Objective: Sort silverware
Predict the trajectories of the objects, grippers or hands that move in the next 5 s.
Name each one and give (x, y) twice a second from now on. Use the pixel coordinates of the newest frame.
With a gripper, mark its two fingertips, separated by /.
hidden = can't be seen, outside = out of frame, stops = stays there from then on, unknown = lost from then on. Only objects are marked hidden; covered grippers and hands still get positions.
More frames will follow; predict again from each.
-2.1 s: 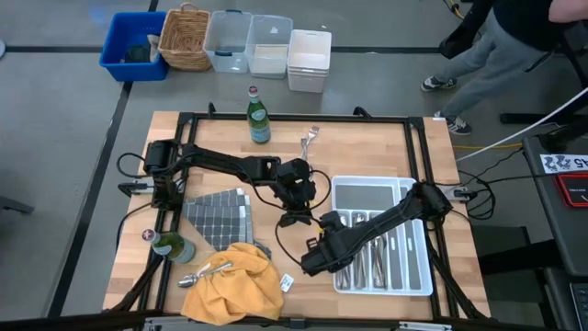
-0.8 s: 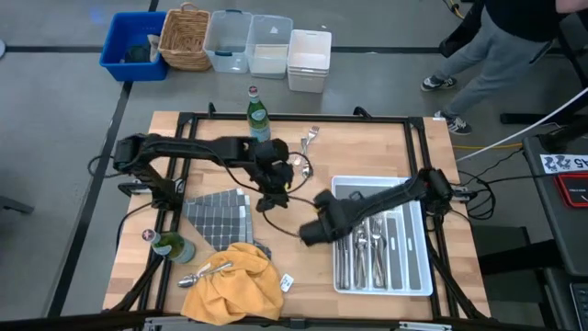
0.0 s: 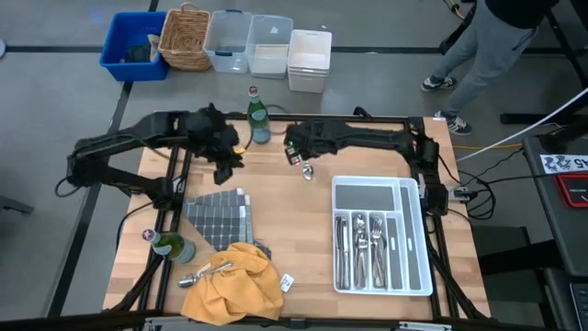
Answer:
silver spoon: (306, 160) (306, 160) (306, 160) (306, 160) (308, 163) (309, 165) (310, 175) (308, 173) (316, 197) (329, 213) (343, 224)
robot's left gripper: (242, 162)/(243, 167) (225, 146)/(227, 151) (224, 147)/(226, 152) (225, 156)/(227, 161) (225, 157)/(227, 161) (225, 157)/(227, 161) (225, 157)/(227, 161) (225, 157)/(227, 161) (225, 157)/(227, 161) (235, 165)/(237, 169) (257, 192)/(258, 198)
robot's right gripper: (306, 151)/(312, 149) (305, 151)/(310, 149) (305, 157)/(310, 156) (305, 160)/(310, 159) (306, 166)/(311, 164) (308, 172)/(308, 171) (310, 174)/(310, 174) (307, 174)/(307, 173) (317, 195)/(317, 194) (320, 224)/(320, 224) (329, 249)/(328, 249)

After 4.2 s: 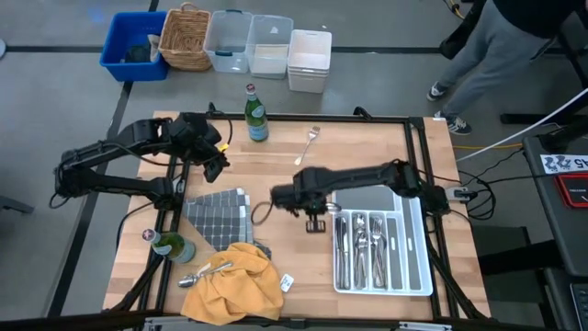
silver spoon: (320, 207) (334, 218) (349, 228) (364, 239) (374, 245) (361, 248) (361, 254) stops
robot's left gripper: (226, 160)/(228, 163) (248, 173)/(249, 177) (265, 204)/(265, 210) (301, 218)/(301, 223) (305, 221)/(305, 226) (306, 221)/(307, 225) (306, 221)/(307, 225) (306, 219)/(307, 224) (310, 189)/(312, 192) (308, 159)/(311, 162) (307, 152)/(311, 154)
robot's right gripper: (317, 208)/(317, 207) (324, 238)/(324, 237) (333, 251)/(332, 250) (362, 242)/(361, 241) (374, 243)/(374, 243) (363, 247)/(362, 247) (362, 251)/(359, 250) (363, 245)/(358, 242) (352, 230)/(350, 224) (351, 189)/(354, 183) (360, 154)/(365, 150)

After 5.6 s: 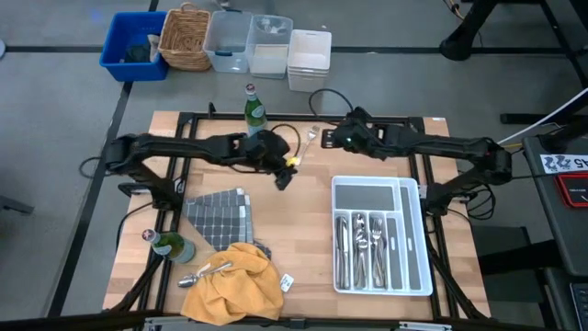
robot's left gripper: (295, 166)/(298, 170) (256, 162)/(258, 167) (240, 152)/(242, 157) stops
robot's right gripper: (333, 135)/(338, 136) (309, 139)/(314, 141) (308, 142)/(312, 144) (310, 139)/(315, 141) (311, 138)/(315, 140) (310, 138)/(314, 140) (309, 139)/(313, 141) (309, 138)/(313, 141) (309, 145)/(313, 147) (311, 154)/(315, 156) (306, 141)/(311, 142)

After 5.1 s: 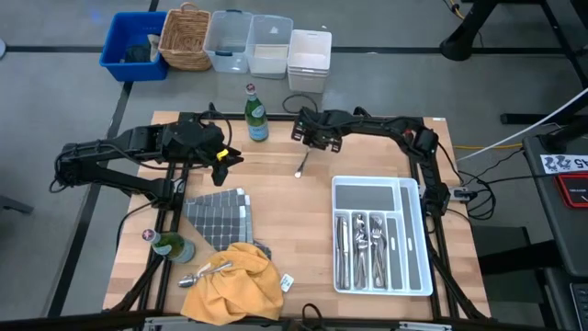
silver fork: (307, 156) (307, 156) (307, 154) (311, 157) (316, 164) (315, 164) (313, 165) (312, 166) (322, 204) (331, 243) (352, 262)
robot's left gripper: (240, 153)/(242, 158) (239, 154)/(242, 159) (238, 155)/(240, 160) (238, 157)/(240, 161) (238, 157)/(240, 162) (238, 157)/(240, 162) (235, 161)/(237, 166) (232, 179)/(233, 184) (235, 192)/(235, 197) (232, 211)/(231, 216) (245, 211)/(244, 218)
robot's right gripper: (308, 142)/(312, 144) (307, 153)/(311, 154) (309, 145)/(313, 147) (311, 152)/(312, 152) (316, 161)/(318, 161) (315, 161)/(317, 160) (311, 158)/(312, 158) (309, 156)/(310, 156) (311, 182)/(312, 182) (322, 227)/(323, 226) (354, 253)/(355, 253)

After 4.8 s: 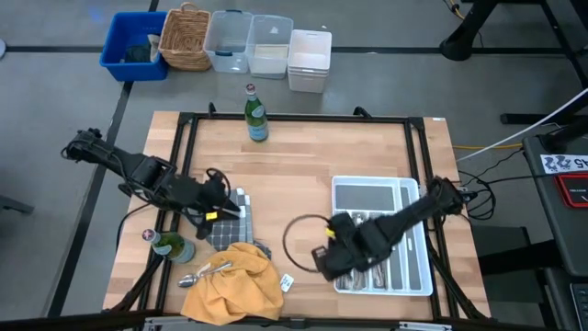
robot's left gripper: (239, 211)/(238, 217) (248, 214)/(247, 220) (250, 216)/(249, 222) (249, 218)/(249, 224) (245, 228)/(243, 235) (235, 255)/(233, 261) (217, 260)/(216, 265) (211, 266)/(208, 275) (215, 265)/(213, 273) (213, 267)/(212, 268) (212, 270)/(212, 271)
robot's right gripper: (336, 247)/(337, 247) (380, 245)/(381, 244) (379, 242)/(380, 242) (375, 244)/(378, 244) (374, 250)/(381, 248) stops

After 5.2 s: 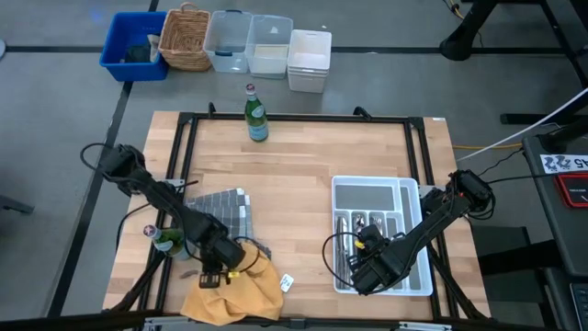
large silver spoon: (205, 270) (251, 266) (288, 252) (304, 230) (297, 237) (292, 244) (286, 251) (285, 253) (285, 252) (289, 246) (293, 238)
robot's left gripper: (215, 271)/(215, 271) (257, 274)/(257, 274) (292, 248)/(292, 248) (310, 215)/(310, 215) (296, 230)/(296, 230) (289, 248)/(289, 248) (287, 254)/(287, 254) (287, 254)/(287, 254) (287, 254)/(287, 254) (287, 253)/(287, 254) (283, 230)/(282, 237)
robot's right gripper: (370, 252)/(378, 249) (364, 259)/(371, 255) (341, 255)/(347, 249) (326, 251)/(332, 246) (321, 247)/(326, 239) (304, 243)/(308, 235) (291, 246)/(294, 238) (290, 247)/(292, 239) (288, 245)/(289, 243) (288, 244)/(289, 244) (298, 229)/(298, 229)

